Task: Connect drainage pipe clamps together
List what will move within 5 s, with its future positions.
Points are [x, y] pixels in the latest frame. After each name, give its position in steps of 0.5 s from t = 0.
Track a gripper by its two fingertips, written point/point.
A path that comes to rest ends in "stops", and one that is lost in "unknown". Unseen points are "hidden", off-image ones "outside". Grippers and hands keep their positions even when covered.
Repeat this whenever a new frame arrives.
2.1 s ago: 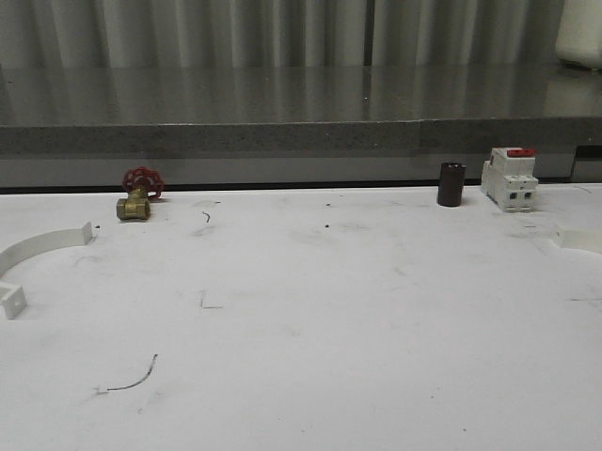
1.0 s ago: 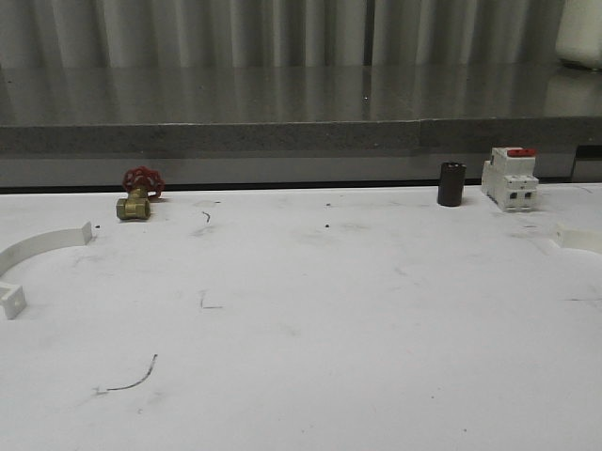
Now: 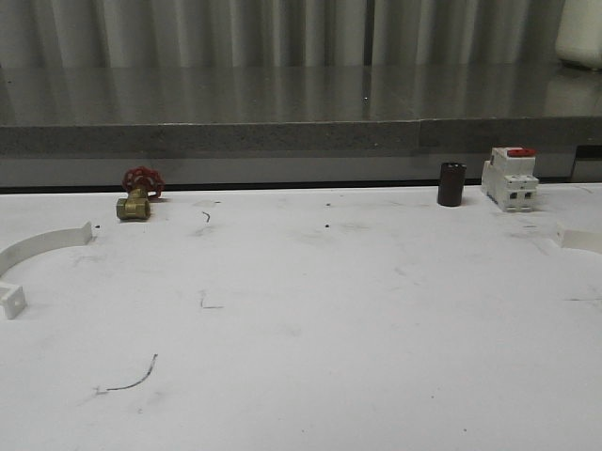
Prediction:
white half-ring pipe clamp: [28, 262] [28, 262] [28, 262] [28, 262] [28, 262] [28, 262] [28, 262] [58, 247] [211, 192] [343, 219] [346, 251]
robot's left gripper: outside outside outside outside outside/[15, 251] outside/[25, 269] outside/[9, 273] outside/[12, 260] [177, 182]/[190, 185] [305, 222]/[320, 222] [303, 252]/[318, 251]

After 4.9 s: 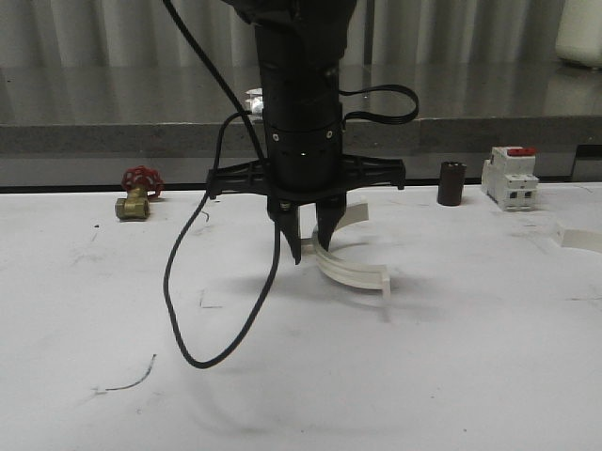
white half-ring pipe clamp: [345, 250] [349, 257] [353, 264] [357, 271] stops
robot's left gripper: [299, 251]/[314, 251] [308, 272]/[323, 271] [308, 276]/[332, 273] [304, 232]/[343, 230] [206, 12]/[245, 14] outside outside stops

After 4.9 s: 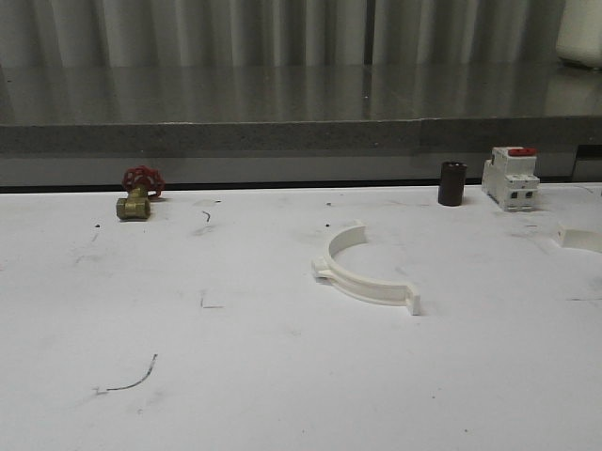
white half-ring pipe clamp: [600, 252] [600, 252] [600, 252] [596, 202] [495, 123] [448, 177] [424, 249] [421, 256] [417, 257] stops
robot's right gripper: outside outside outside outside [523, 115]/[546, 116] [453, 190]/[473, 189] [446, 244]/[467, 243] [445, 256]/[466, 254] [437, 256]/[457, 255] [435, 258]/[460, 257] [437, 208]/[464, 208]

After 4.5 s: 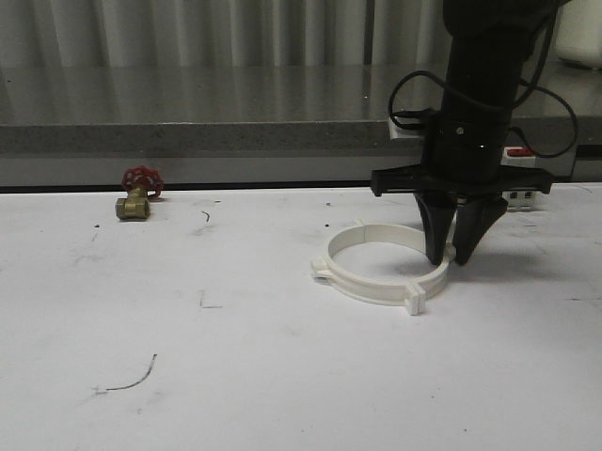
robot's right gripper: [435, 258]/[460, 257] [437, 210]/[464, 210] outside outside stops

